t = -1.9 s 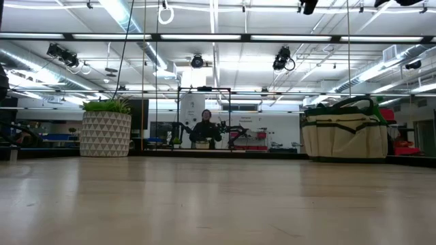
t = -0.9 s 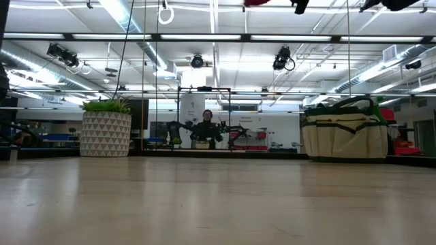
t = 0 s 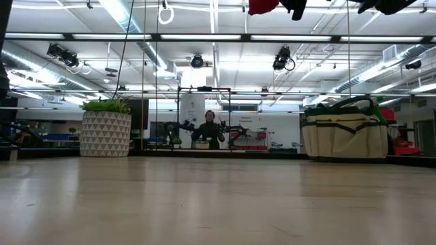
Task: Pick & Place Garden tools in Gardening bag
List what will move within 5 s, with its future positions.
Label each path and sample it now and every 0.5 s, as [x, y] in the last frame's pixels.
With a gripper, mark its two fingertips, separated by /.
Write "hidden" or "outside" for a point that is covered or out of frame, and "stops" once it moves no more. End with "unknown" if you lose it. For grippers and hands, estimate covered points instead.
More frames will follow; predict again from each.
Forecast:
red and black gardening glove: [263, 0] [262, 0] [262, 0] [260, 0] [258, 0] [257, 0] [257, 0] [260, 0] [279, 1] [303, 8] [324, 23]
robot's right gripper: outside outside outside outside outside outside outside outside outside outside [323, 5]/[324, 7]

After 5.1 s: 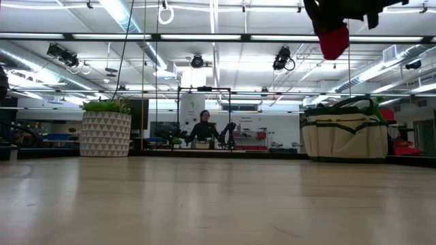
red and black gardening glove: [328, 26] [338, 45] [332, 62] [332, 73] [328, 84] [325, 93] [322, 95] [322, 95] [322, 95] [319, 95] [317, 95]
robot's right gripper: [326, 11]/[327, 13] [333, 35]/[334, 36] [329, 56]/[330, 56] [326, 64]/[327, 65] [323, 77]/[325, 78] [321, 87]/[323, 88] [319, 90]/[320, 90] [318, 90]/[323, 92] [314, 88]/[328, 95] [308, 72]/[323, 83] [310, 62]/[322, 73]

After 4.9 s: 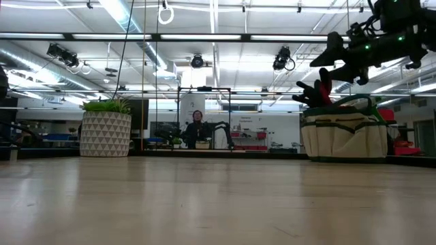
robot's right gripper: [309, 65]/[322, 76] [312, 52]/[320, 59] [311, 40]/[312, 43] [309, 29]/[309, 29] [308, 18]/[308, 18] [310, 8]/[310, 8] [313, 5]/[313, 5] [316, 7]/[316, 7] [328, 40]/[328, 40] [346, 67]/[346, 67] [346, 61]/[346, 61]

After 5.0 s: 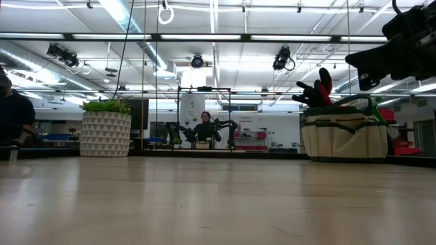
robot's left gripper: outside outside outside outside outside outside outside outside outside outside [122, 0]/outside
robot's right gripper: [346, 61]/[346, 61] [352, 54]/[351, 55] stops

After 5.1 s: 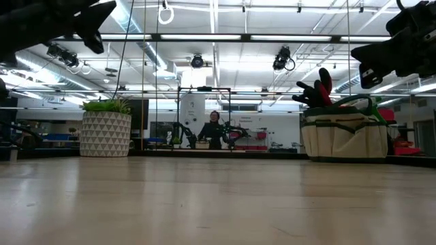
robot's left gripper: [119, 3]/outside [116, 32]/[109, 22] [112, 58]/[105, 49] [111, 64]/[103, 56] [112, 58]/[104, 50] stops

